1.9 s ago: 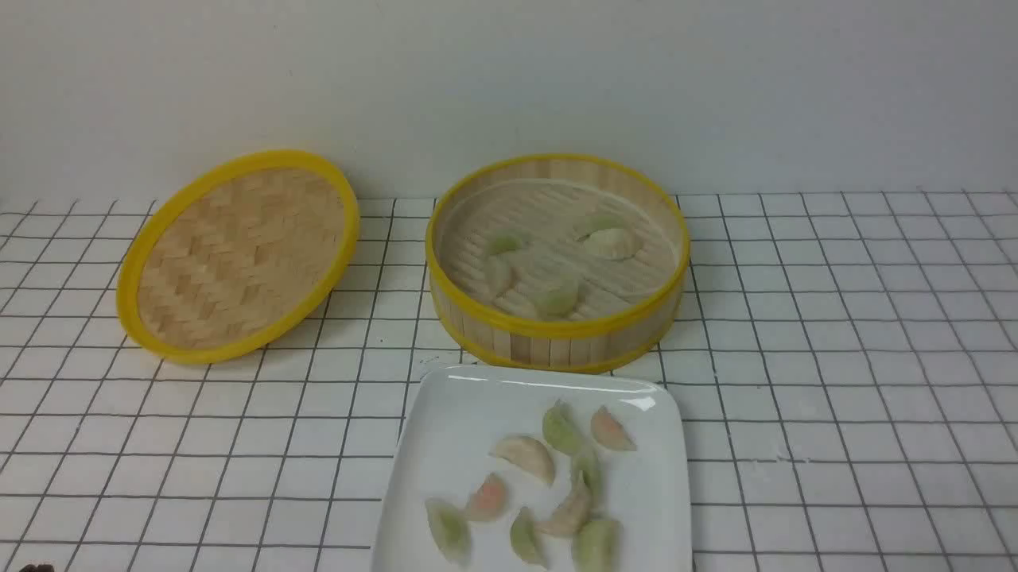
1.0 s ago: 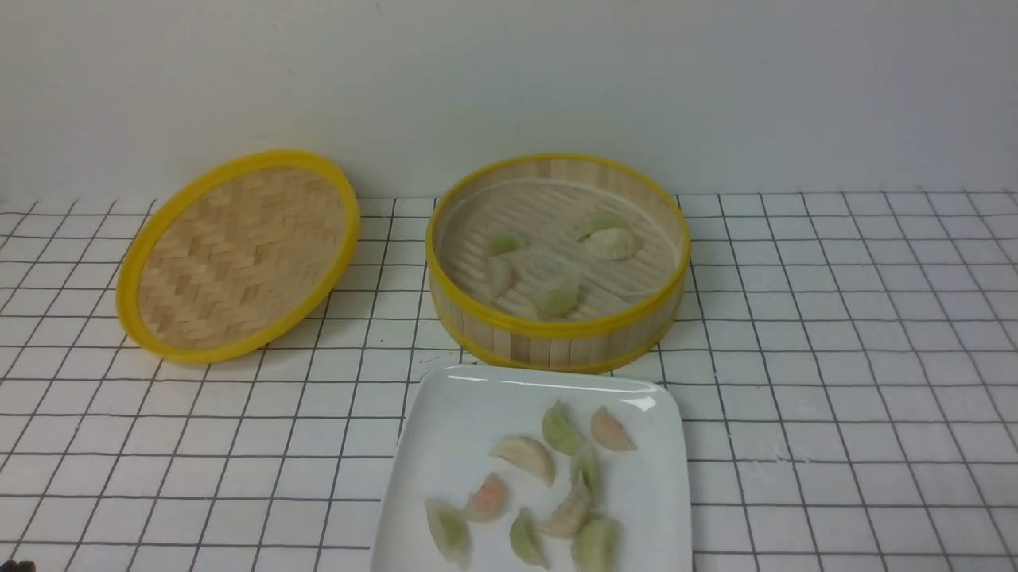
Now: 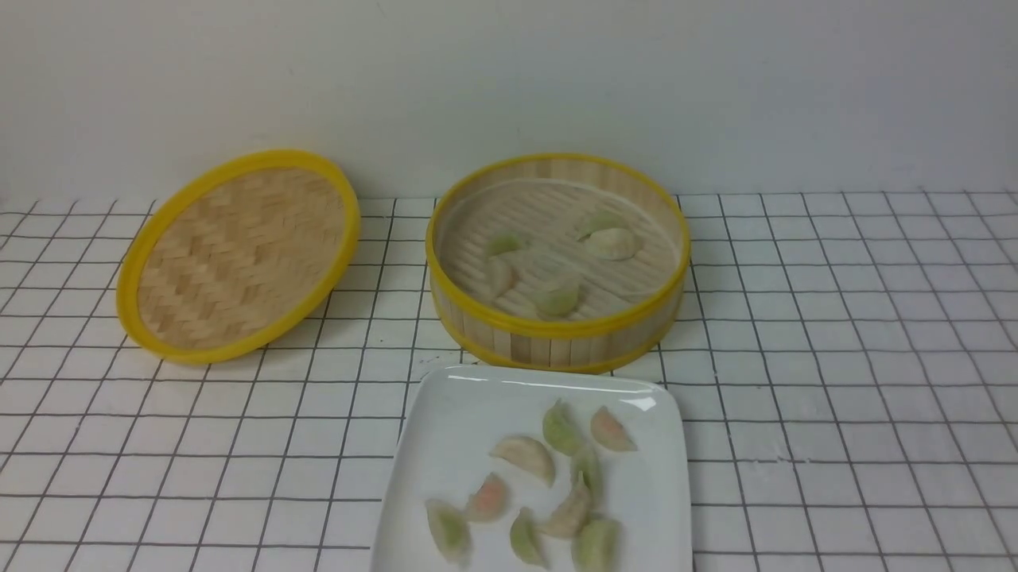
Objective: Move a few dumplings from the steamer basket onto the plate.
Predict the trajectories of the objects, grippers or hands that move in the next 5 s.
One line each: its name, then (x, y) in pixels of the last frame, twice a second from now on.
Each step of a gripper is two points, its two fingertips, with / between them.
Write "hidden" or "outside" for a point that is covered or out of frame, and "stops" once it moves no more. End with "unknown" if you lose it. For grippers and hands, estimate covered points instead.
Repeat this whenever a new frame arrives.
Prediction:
pale pinkish dumpling: (499, 276) (499, 276) (499, 276) (499, 276) (499, 276) hidden hidden (456, 413) (470, 450) (465, 467) (462, 467)
robot's left gripper: outside outside (209, 265)/(209, 265) (466, 220)/(466, 220) (487, 267)/(500, 271) (488, 276)/(511, 283) (489, 169)/(511, 174) (450, 396)/(472, 402) (439, 402)/(483, 416) (352, 329)/(352, 329) (233, 342)/(233, 342)
robot's right gripper: outside outside (881, 217)/(881, 217) (879, 212)/(879, 212) (880, 212)/(880, 212) (880, 212)/(880, 212) (880, 213)/(881, 213) (879, 212)/(880, 212) (792, 172)/(792, 172) (607, 210)/(625, 202) (539, 320)/(566, 293)

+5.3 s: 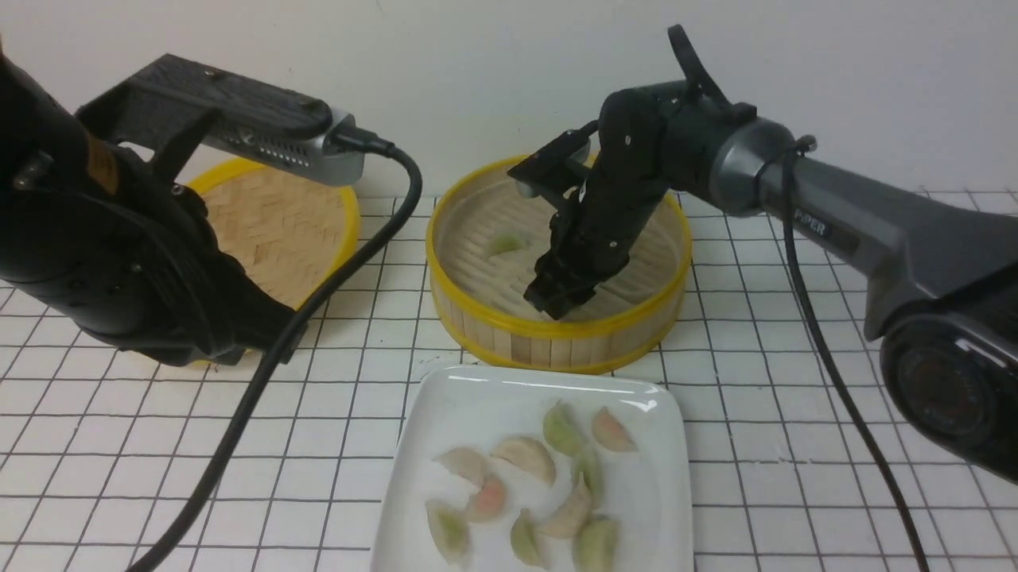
robot's left gripper: (232, 342)/(232, 342) (237, 344)/(237, 344) (252, 348)/(252, 348) (257, 343)/(257, 343) (265, 330)/(265, 330) (297, 282)/(297, 282) (238, 277)/(238, 277) (94, 382)/(94, 382) (98, 474)/(98, 474) outside outside
robot's right gripper: (554, 310)/(571, 295) (589, 220)/(615, 207) (563, 540)/(590, 522) outside/(583, 558) (783, 314)/(785, 312) outside outside stops

